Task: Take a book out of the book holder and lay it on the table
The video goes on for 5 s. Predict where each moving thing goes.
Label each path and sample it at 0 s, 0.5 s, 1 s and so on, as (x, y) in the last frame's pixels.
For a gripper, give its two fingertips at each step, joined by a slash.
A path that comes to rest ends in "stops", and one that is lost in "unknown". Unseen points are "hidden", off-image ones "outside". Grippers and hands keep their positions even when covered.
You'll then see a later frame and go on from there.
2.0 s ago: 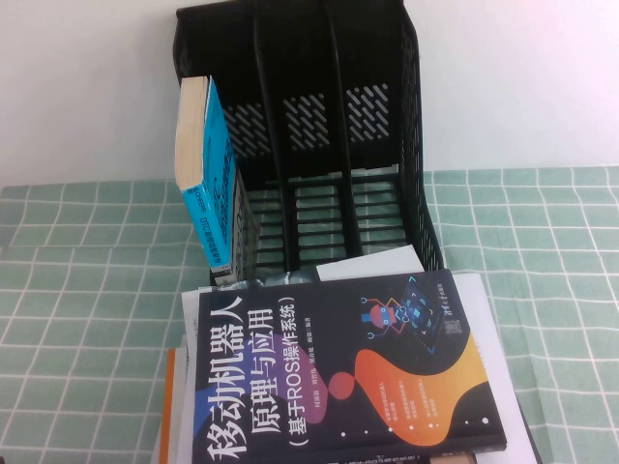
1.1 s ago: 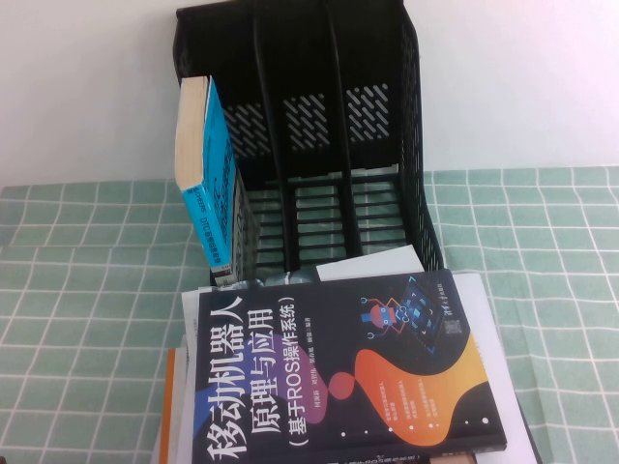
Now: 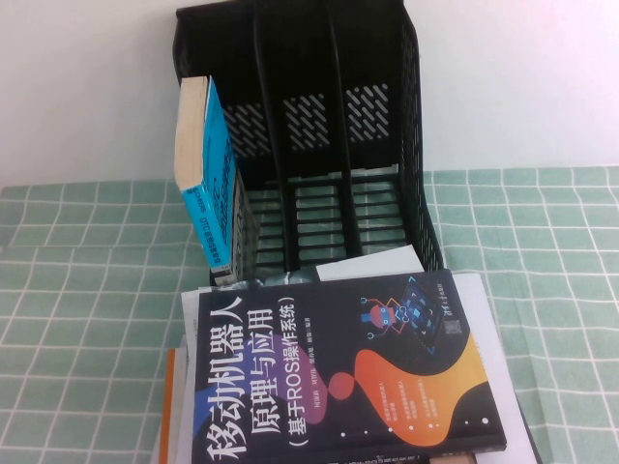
robot's left gripper: outside outside outside outside outside outside outside (109, 253)/(109, 253) (118, 243)/(118, 243) (138, 240)/(138, 240) (126, 209)/(126, 209)
robot's right gripper: outside outside outside outside outside outside outside (605, 339)/(605, 339) outside (592, 243)/(592, 243) (326, 258)/(326, 258)

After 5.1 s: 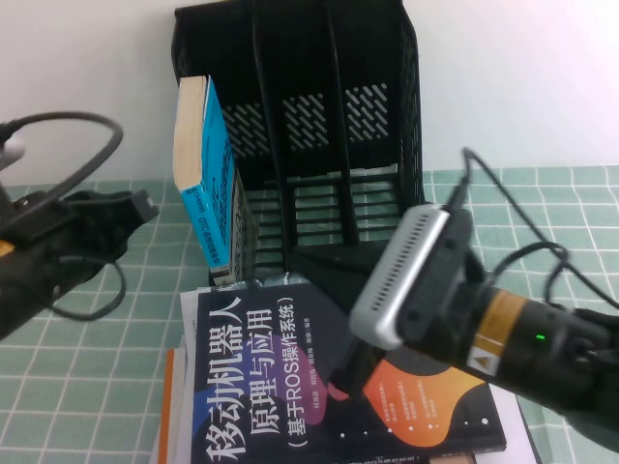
blue and grey book: (215, 182) (215, 182) (225, 179) (240, 178) (239, 176) (238, 147) (237, 118) (273, 118) (322, 160) (319, 287) (309, 331)
robot's left gripper: (138, 202)/(138, 202) (126, 180)/(126, 180) (196, 163)/(196, 163) (213, 147)/(213, 147) (213, 145)/(213, 145) (245, 148)/(245, 148) (216, 53)/(216, 53) outside outside outside outside
robot's right gripper: (297, 258)/(298, 256) (229, 257)/(250, 225) (223, 261)/(256, 221) (219, 217)/(261, 188) (221, 227)/(249, 209) (216, 211)/(232, 199) (216, 153)/(234, 139) outside (261, 145)/(262, 112) (255, 319)/(250, 291) (257, 409)/(253, 380)

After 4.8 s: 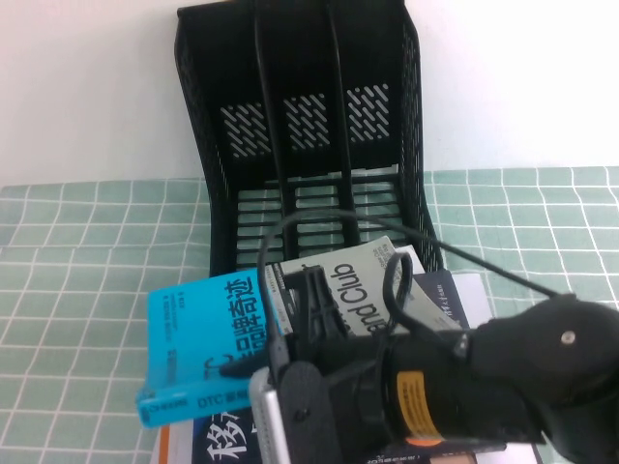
blue and grey book: (303, 332) (319, 331) (329, 348) (334, 364) stops
robot's left gripper: outside (24, 425)/(24, 425) (17, 417)/(17, 417) outside outside outside outside outside outside outside outside
robot's right gripper: (232, 397)/(227, 368) (262, 414)/(260, 384) outside/(241, 430) (402, 79)/(402, 76) outside outside outside stops

